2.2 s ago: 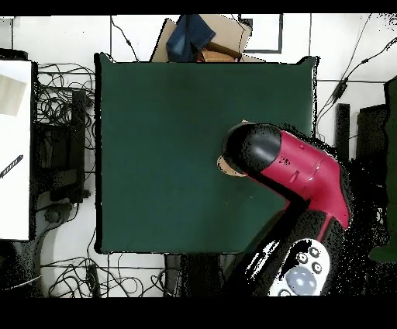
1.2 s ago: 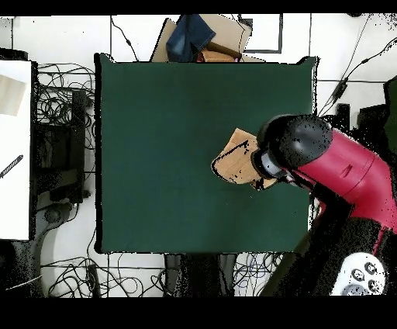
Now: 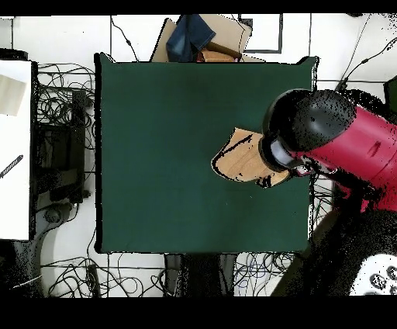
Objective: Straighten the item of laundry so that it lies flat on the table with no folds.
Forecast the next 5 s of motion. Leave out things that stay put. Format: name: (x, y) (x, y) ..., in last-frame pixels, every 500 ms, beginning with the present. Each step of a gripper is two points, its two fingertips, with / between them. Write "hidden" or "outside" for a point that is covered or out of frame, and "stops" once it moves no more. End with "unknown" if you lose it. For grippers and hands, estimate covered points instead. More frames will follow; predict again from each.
tan towel: (252, 156) (255, 152) (256, 150) (259, 149) (265, 148) (268, 148) (272, 150) (268, 151) (262, 151) (257, 151) (251, 151)
gripper: (288, 159)/(288, 159) (292, 154)/(292, 154) (291, 152)/(291, 152) (292, 153)/(292, 153) (300, 151)/(300, 151) (303, 150)/(303, 150) (307, 153)/(307, 153) (301, 154)/(301, 154) (294, 154)/(294, 154) (278, 149)/(278, 149) (263, 149)/(263, 149)

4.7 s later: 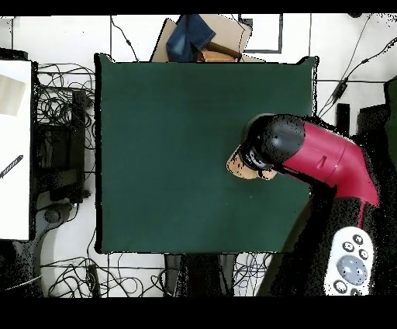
tan towel: (254, 151) (249, 151) (244, 150) (234, 149) (226, 147) (218, 147) stops
gripper: (270, 149)/(270, 149) (260, 149)/(260, 149) (247, 146)/(247, 146) (231, 146)/(231, 146) (214, 150)/(214, 150) (198, 155)/(198, 155) (200, 158)/(200, 158) (199, 157)/(199, 157) (200, 151)/(200, 151) (201, 138)/(210, 147) (206, 138)/(214, 147)

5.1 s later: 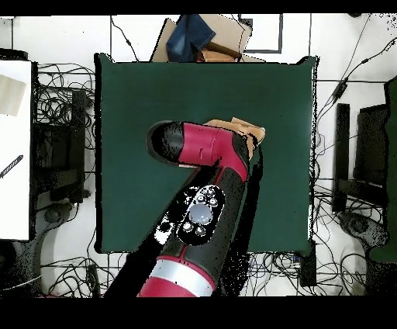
gripper: (206, 138)/(215, 148) (217, 134)/(226, 143) (230, 128)/(238, 136) (229, 127)/(237, 135) (231, 126)/(239, 134) (231, 125)/(239, 133) (235, 126)/(243, 134) (253, 130)/(260, 139) (263, 133)/(271, 142) stops

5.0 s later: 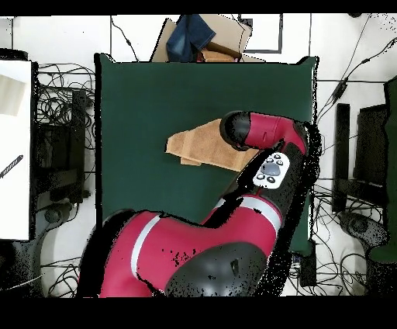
gripper: (261, 132)/(269, 140) (261, 132)/(269, 140) (261, 131)/(269, 140) (253, 136)/(261, 145) (245, 137)/(253, 146) (244, 143)/(252, 151) (246, 153)/(254, 160) (240, 153)/(248, 160) (242, 152)/(249, 159) (232, 147)/(240, 154) (220, 144)/(227, 151)

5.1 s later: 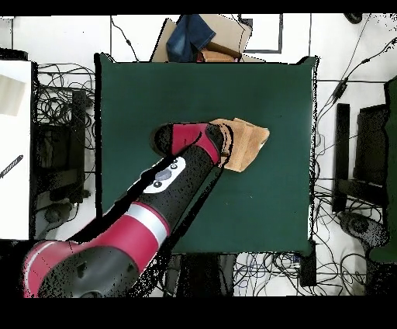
gripper: (218, 144)/(226, 152) (217, 149)/(224, 157) (218, 149)/(224, 157) (217, 150)/(223, 158) (214, 149)/(220, 158) (206, 148)/(213, 156) (200, 146)/(206, 155) (200, 145)/(206, 154) (197, 143)/(203, 152) (191, 141)/(196, 150) (185, 143)/(190, 152)

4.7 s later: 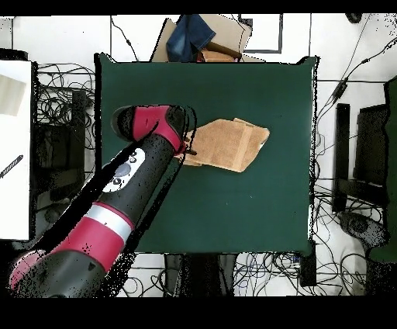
gripper: (189, 141)/(194, 150) (183, 146)/(188, 155) (178, 149)/(182, 158) (175, 143)/(180, 153) (177, 145)/(181, 155) (179, 149)/(183, 158) (182, 155)/(186, 163) (176, 154)/(180, 163) (163, 152)/(167, 161) (163, 150)/(167, 160) (166, 154)/(170, 163)

